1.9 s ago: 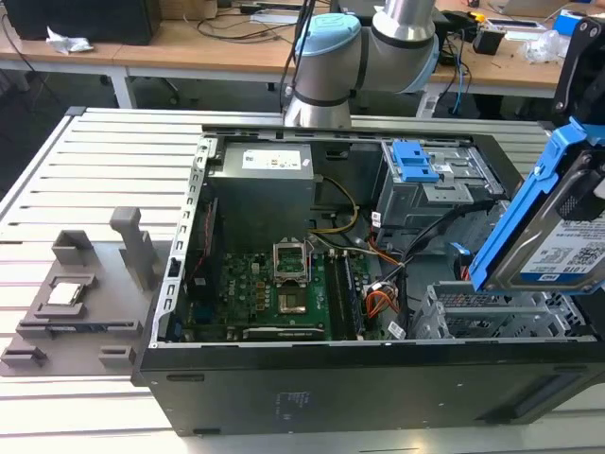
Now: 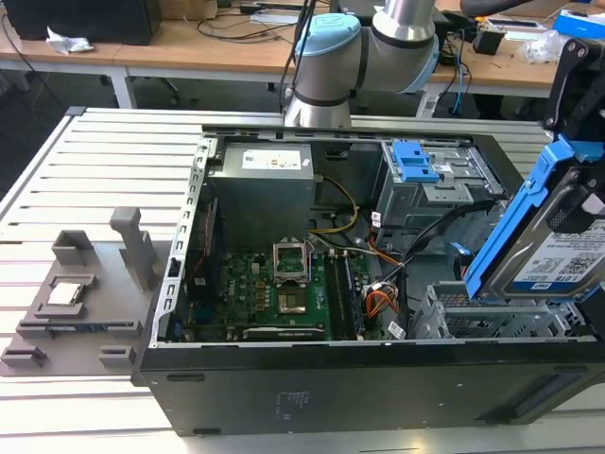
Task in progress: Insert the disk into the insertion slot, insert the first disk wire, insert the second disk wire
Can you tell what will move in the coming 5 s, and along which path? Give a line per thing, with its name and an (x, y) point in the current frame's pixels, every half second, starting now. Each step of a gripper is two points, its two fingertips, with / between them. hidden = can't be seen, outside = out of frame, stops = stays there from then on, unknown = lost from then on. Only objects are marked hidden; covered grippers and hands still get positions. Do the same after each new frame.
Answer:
hard disk in blue caddy: (558, 226) (555, 230) (553, 235) (550, 237) (547, 241) (540, 239) (529, 233) (526, 236) (523, 240) (520, 243) (518, 246)
gripper: (547, 195)/(566, 219) (544, 200)/(562, 225) (540, 205)/(559, 230) (538, 208)/(556, 233) (535, 212)/(553, 237) (532, 216)/(549, 241) (517, 209)/(532, 232) (510, 209)/(524, 232) (507, 214)/(521, 237) (505, 218)/(518, 241) (504, 220)/(517, 243)

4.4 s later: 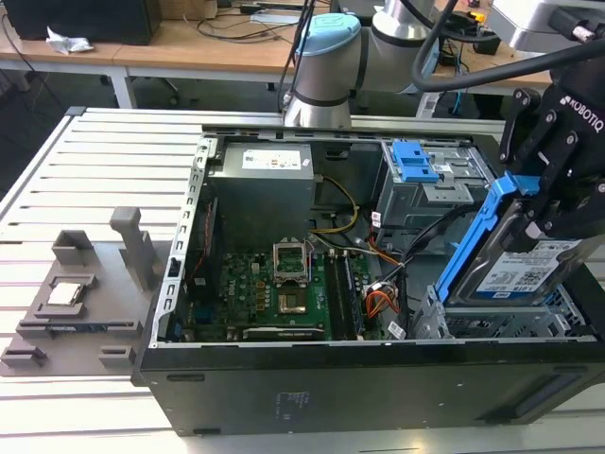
hard disk in blue caddy: (520, 243) (519, 245) (516, 249) (514, 252) (512, 255) (511, 258) (498, 281) (482, 310) stops
gripper: (505, 217)/(519, 240) (504, 219)/(517, 242) (501, 224)/(514, 247) (499, 227)/(512, 250) (496, 231)/(509, 254) (495, 233)/(507, 256) (493, 231)/(509, 259) (497, 240)/(504, 252) (500, 246)/(500, 246) stops

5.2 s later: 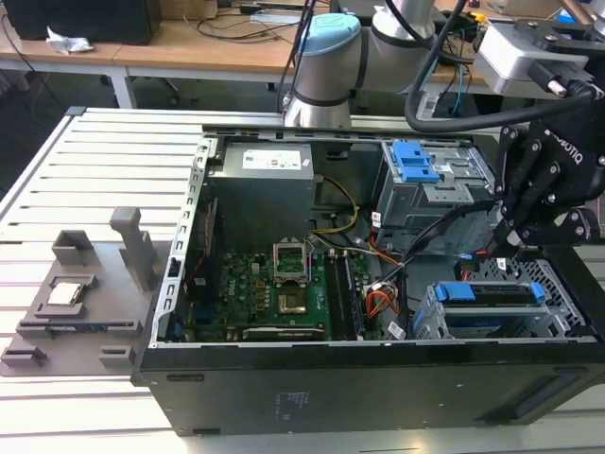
gripper: (504, 245)/(504, 246) (509, 245)/(509, 245) (513, 250)/(513, 250) (515, 259)/(515, 259) (518, 264)/(518, 264) (518, 264)/(518, 264) (518, 264)/(518, 264) (516, 262)/(519, 267) (512, 253)/(524, 275) (511, 247)/(524, 268) (510, 239)/(523, 258)

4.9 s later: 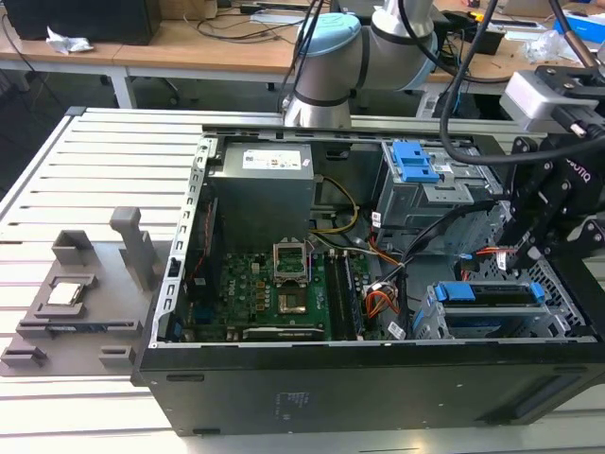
red and orange disk power wire: (497, 252) (497, 252) (497, 252) (497, 252) (497, 252) (498, 252) (498, 252) (498, 253) (497, 255) (496, 260) (495, 266)
gripper: (510, 239)/(523, 259) (509, 239)/(525, 259) (514, 241)/(531, 260) (516, 240)/(533, 258) (520, 237)/(537, 254) (523, 240)/(541, 257) (524, 241)/(541, 258) (530, 247)/(535, 252) (529, 247)/(534, 252) (529, 261)/(534, 265) (526, 267)/(531, 272)

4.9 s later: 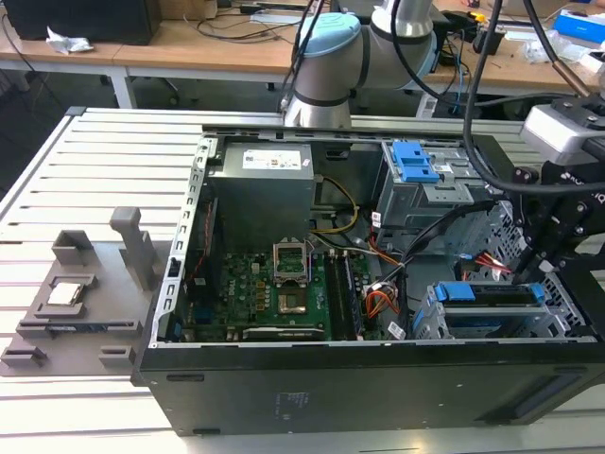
gripper: (527, 267)/(532, 272) (523, 269)/(526, 274) (522, 270)/(526, 276) (520, 272)/(524, 278) stops

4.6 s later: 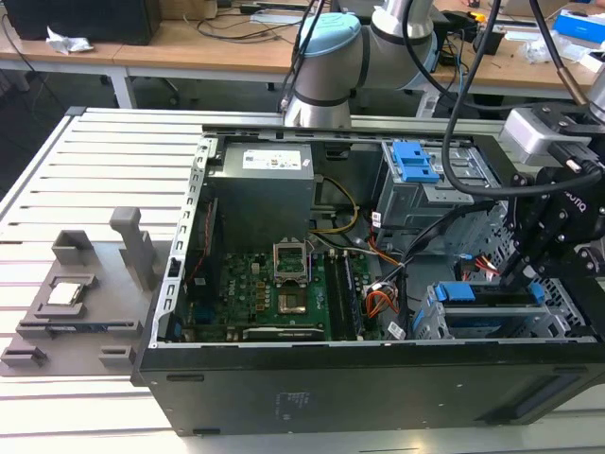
gripper: (516, 271)/(519, 276) (516, 272)/(520, 278) (516, 274)/(519, 279) (513, 277)/(516, 282) (512, 273)/(519, 284) (523, 256)/(531, 267) (532, 250)/(532, 250) (532, 250)/(533, 250) (529, 245)/(536, 255) (510, 236)/(521, 250) (497, 236)/(507, 250)

